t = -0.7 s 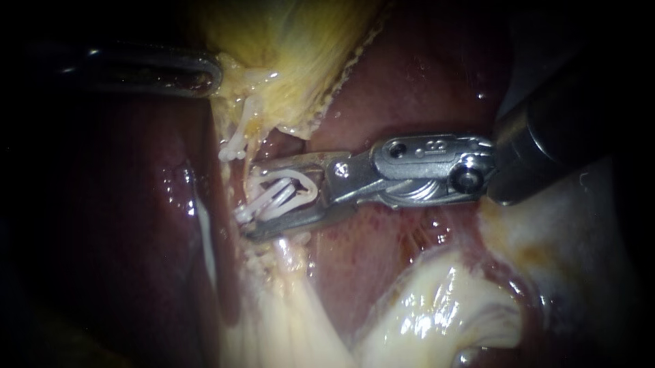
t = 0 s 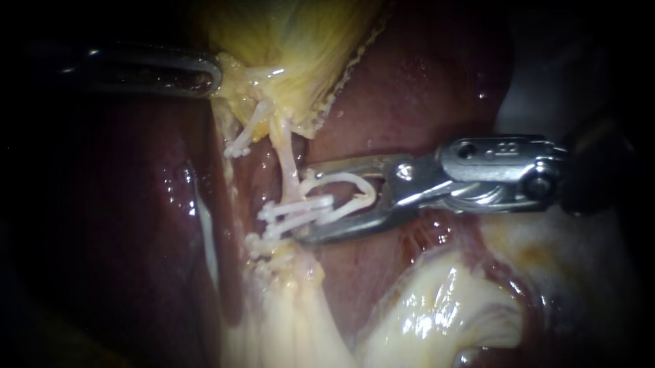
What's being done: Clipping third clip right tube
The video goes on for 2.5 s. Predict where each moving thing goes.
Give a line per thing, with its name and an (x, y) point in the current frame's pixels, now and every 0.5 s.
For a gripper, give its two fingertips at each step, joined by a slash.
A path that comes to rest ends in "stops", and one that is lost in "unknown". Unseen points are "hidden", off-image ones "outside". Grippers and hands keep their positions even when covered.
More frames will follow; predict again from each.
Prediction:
white surgical clip: (337, 199) (343, 169) (312, 163) (280, 156) (280, 151) (280, 147)
right gripper: (304, 172)/(294, 237) (312, 146)/(305, 203) (270, 143)/(275, 195) (228, 139)/(246, 186) (228, 141)/(242, 174) (227, 142)/(241, 167)

